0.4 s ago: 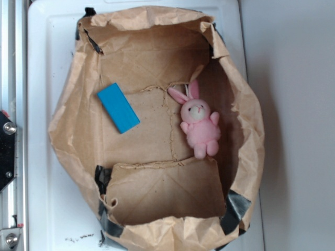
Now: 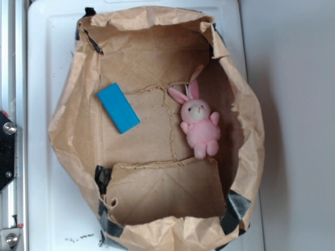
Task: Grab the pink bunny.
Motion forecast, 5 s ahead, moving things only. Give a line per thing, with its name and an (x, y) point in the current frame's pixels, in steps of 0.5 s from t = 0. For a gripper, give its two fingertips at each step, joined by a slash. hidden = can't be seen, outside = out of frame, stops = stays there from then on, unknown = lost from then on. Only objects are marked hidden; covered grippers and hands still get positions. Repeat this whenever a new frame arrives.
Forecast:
black robot gripper: outside outside (99, 107)/(154, 94) (118, 108)/(172, 96) (150, 108)/(202, 99) (156, 107)/(206, 106) (186, 105)/(222, 125) (185, 104)/(218, 129) (184, 103)/(213, 132) (182, 103)/(208, 135) (181, 106)/(206, 135)

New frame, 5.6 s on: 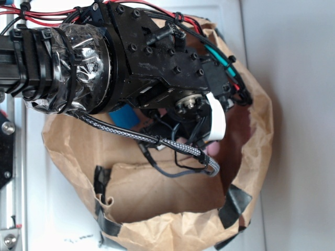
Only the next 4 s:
pink plush bunny: (198, 122) (199, 122) (200, 124) (203, 128) (201, 130) (189, 126) (168, 109) (155, 103) (144, 105)
black robot gripper: (183, 109)/(207, 134) (188, 111)/(207, 132) (194, 116)/(207, 131) (198, 121)/(209, 134) (196, 122)/(207, 135) (183, 119)/(197, 130) (161, 106)/(179, 108) (148, 102)/(168, 100) (136, 105)/(157, 100)

